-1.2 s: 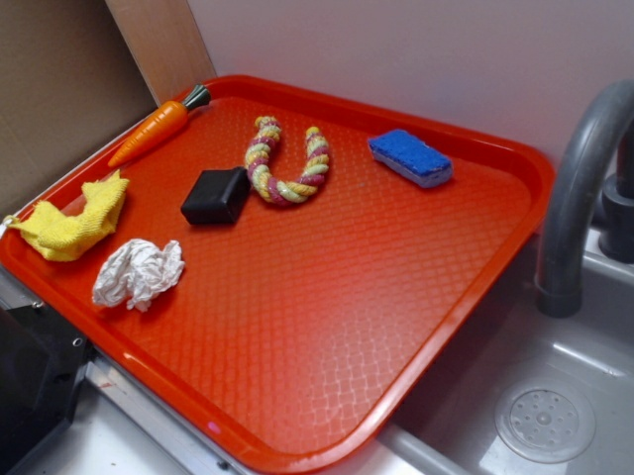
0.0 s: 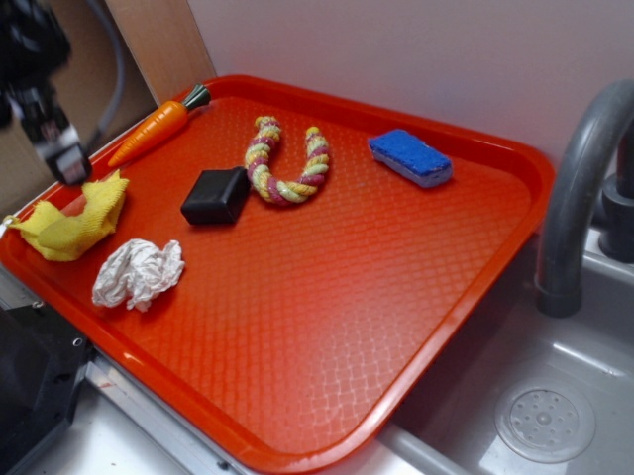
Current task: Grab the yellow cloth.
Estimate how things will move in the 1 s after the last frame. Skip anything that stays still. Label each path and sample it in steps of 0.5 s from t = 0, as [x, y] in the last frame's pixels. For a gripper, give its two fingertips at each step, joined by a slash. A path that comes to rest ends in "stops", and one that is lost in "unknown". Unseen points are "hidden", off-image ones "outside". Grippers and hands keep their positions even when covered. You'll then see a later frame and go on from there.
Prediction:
robot's right gripper: [52, 131]/[78, 162] [74, 228]/[96, 255] [79, 221]/[95, 238]

